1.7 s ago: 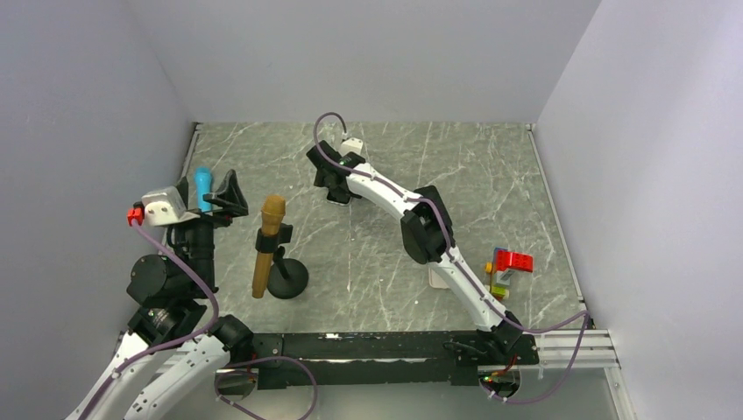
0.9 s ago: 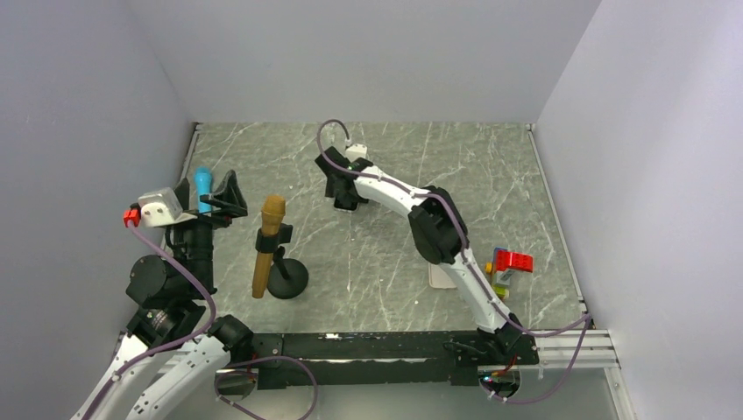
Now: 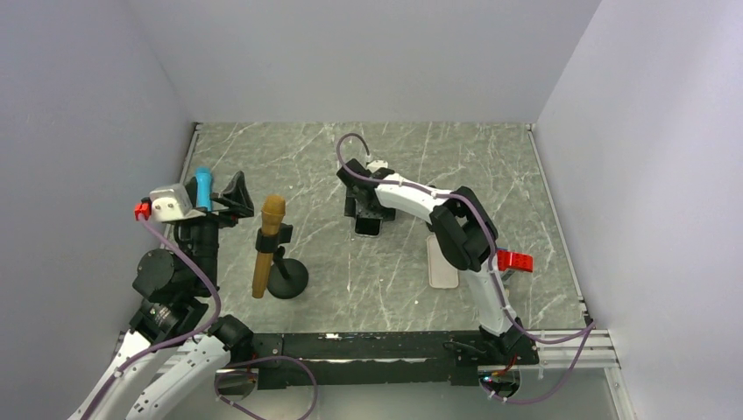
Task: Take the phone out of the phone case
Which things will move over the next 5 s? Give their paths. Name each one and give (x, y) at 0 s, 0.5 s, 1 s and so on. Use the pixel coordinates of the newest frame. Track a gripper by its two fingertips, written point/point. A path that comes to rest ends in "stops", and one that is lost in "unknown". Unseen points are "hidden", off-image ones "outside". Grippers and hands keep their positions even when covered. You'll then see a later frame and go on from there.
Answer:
black phone: (369, 213) (381, 220) (394, 224) (393, 217) (389, 213) (380, 212) (375, 207) (373, 200) (369, 212) (366, 210) (365, 204)
clear phone case with white ring: (369, 213) (381, 220) (394, 224) (393, 217) (389, 213) (380, 212) (375, 207) (373, 200) (369, 212) (366, 210) (365, 204)
robot's left gripper: (196, 177)/(240, 170) (202, 171)/(247, 166) (268, 112)/(308, 131) (362, 159)/(384, 186) (350, 164)/(378, 171) (362, 185)/(379, 186) (376, 196)/(378, 197) (364, 170)/(366, 171) (370, 197)/(370, 199) (371, 200)/(371, 203) (366, 188)/(366, 190)
robot's right gripper: (358, 217)/(386, 219) (363, 216)/(382, 217) (382, 220)/(405, 224) (405, 186)/(428, 192) (383, 214)/(407, 206) (365, 220)/(390, 208) (362, 218)/(388, 206) (393, 235)/(430, 232) (407, 235)/(426, 231) (382, 245)/(387, 236) (387, 255)/(391, 245)

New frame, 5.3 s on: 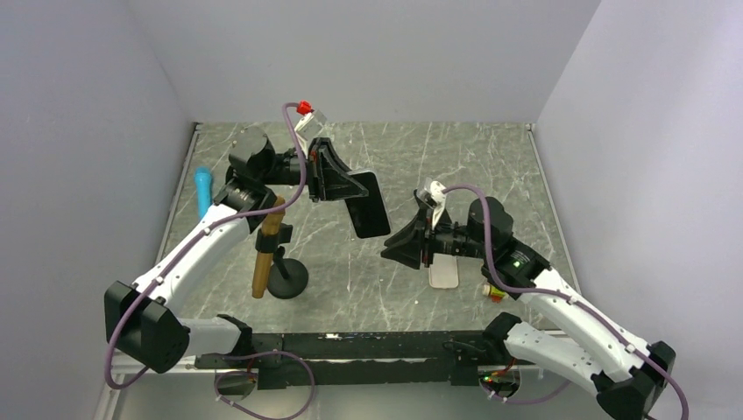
black phone: (367, 204) (368, 206) (367, 210) (369, 215) (380, 217) (385, 217) (376, 217) (343, 214) (339, 196) stops
clear phone case with white ring: (367, 204) (368, 206) (367, 210) (369, 215) (380, 217) (385, 217) (376, 217) (343, 214) (339, 196) stops
robot's left gripper: (369, 188)/(368, 190) (370, 189)/(369, 191) (370, 195)/(369, 197) (381, 203)/(381, 205) (399, 203)/(398, 205) (409, 209)/(408, 211) (409, 204)/(408, 205) (358, 188)/(358, 189) (347, 165)/(346, 166) (344, 156)/(342, 157) (341, 160)/(339, 160)
robot's right gripper: (381, 252)/(384, 243) (381, 243)/(385, 235) (380, 243)/(380, 242) (378, 251)/(378, 249) (388, 252)/(388, 250) (388, 255)/(388, 253) (391, 215)/(391, 215) (378, 233)/(403, 217) (357, 241)/(359, 225) (342, 242)/(342, 223) (339, 228)/(342, 214)

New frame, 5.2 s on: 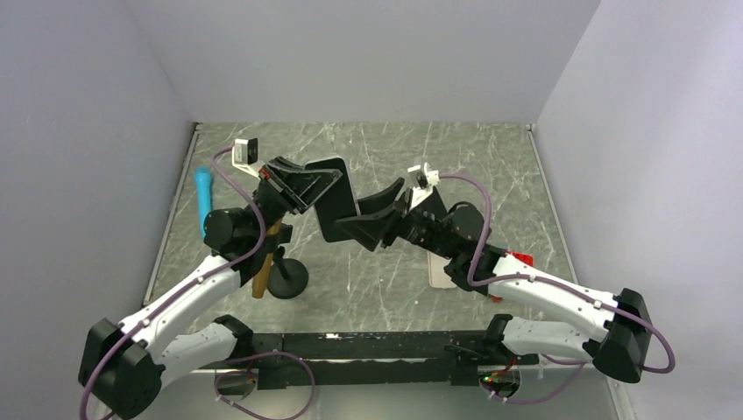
black phone: (333, 200) (334, 207) (349, 214) (356, 223) (343, 210) (347, 183) (348, 180) (347, 186) (344, 189) stops
clear phone case with white ring: (333, 200) (334, 207) (349, 214) (356, 223) (343, 210) (347, 183) (348, 180) (347, 186) (344, 189) stops
robot's left gripper: (341, 168)/(341, 169) (346, 177)/(346, 179) (344, 186)/(347, 197) (353, 208)/(354, 211) (332, 195)/(333, 196) (327, 164)/(328, 165) (329, 164)/(330, 164) (328, 168)/(328, 169) (326, 174)/(326, 174) stops
robot's right gripper: (336, 220)/(342, 204) (333, 196)/(335, 192) (349, 202)/(349, 201) (351, 216)/(351, 214) (358, 221)/(367, 201) (369, 223)/(372, 209) (366, 223)/(365, 216) (363, 236)/(360, 226) (356, 228)/(355, 227) (347, 239)/(346, 236) (345, 229)/(344, 227)

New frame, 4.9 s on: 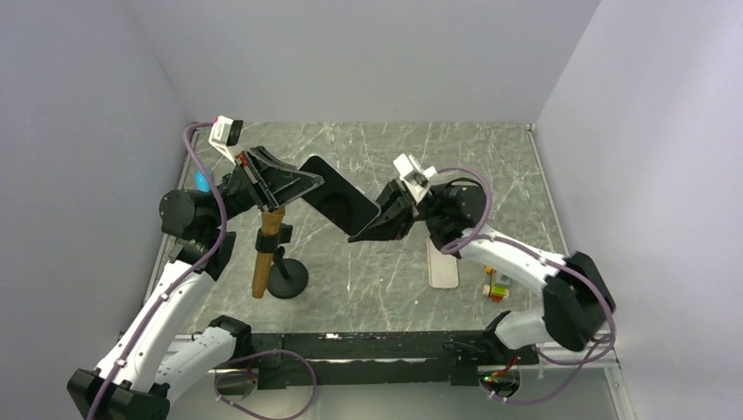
black phone: (339, 195) (342, 194) (343, 206) (344, 214) (342, 217) (337, 218) (336, 216) (336, 213) (336, 210) (343, 200) (351, 196)
clear phone case with white ring: (339, 195) (342, 194) (343, 206) (344, 214) (342, 217) (337, 218) (336, 216) (336, 213) (336, 210) (343, 199) (349, 193)
robot's left gripper: (326, 178)/(325, 179) (329, 178)/(328, 179) (329, 185)/(330, 185) (332, 192)/(332, 193) (333, 196)/(333, 196) (331, 194)/(332, 195) (330, 190)/(331, 191) (333, 189)/(333, 190) (332, 189)/(333, 191) (331, 196)/(332, 214) (333, 202)/(334, 218)
robot's right gripper: (345, 234)/(344, 231) (340, 215)/(340, 213) (371, 214)/(382, 203) (381, 221)/(385, 215) (375, 233)/(377, 227) (367, 242)/(370, 233) (363, 245)/(365, 238) (338, 232)/(338, 227) (335, 228)/(335, 227) (343, 215)/(343, 214) (351, 214)/(350, 213)

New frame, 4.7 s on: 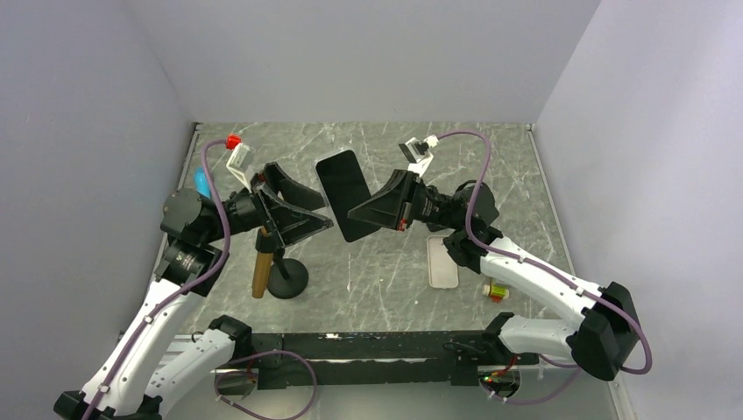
black phone: (348, 195) (353, 197) (346, 203) (390, 186) (399, 209) (398, 214) (399, 221) stops
clear phone case with white ring: (348, 194) (349, 193) (347, 172) (327, 168) (333, 179) (358, 214) (374, 240) (393, 258) (405, 272) (402, 276) (401, 277)
robot's left gripper: (331, 199)/(332, 218) (333, 204)/(334, 214) (334, 190)/(334, 191) (319, 186)/(320, 186) (320, 193)/(320, 193) (348, 233)/(348, 233) (368, 257)/(368, 257) (384, 267)/(384, 267) (408, 287)/(408, 287) (405, 280)/(406, 280) (388, 276)/(409, 273)
robot's right gripper: (348, 212)/(347, 212) (353, 215)/(352, 214) (347, 219)/(346, 218) (386, 198)/(387, 197) (396, 219)/(397, 220) (397, 223)/(398, 223) (392, 223)/(406, 226) (405, 176)/(435, 180) (438, 173)/(471, 177) (440, 182)/(474, 186) (450, 186)/(485, 190)

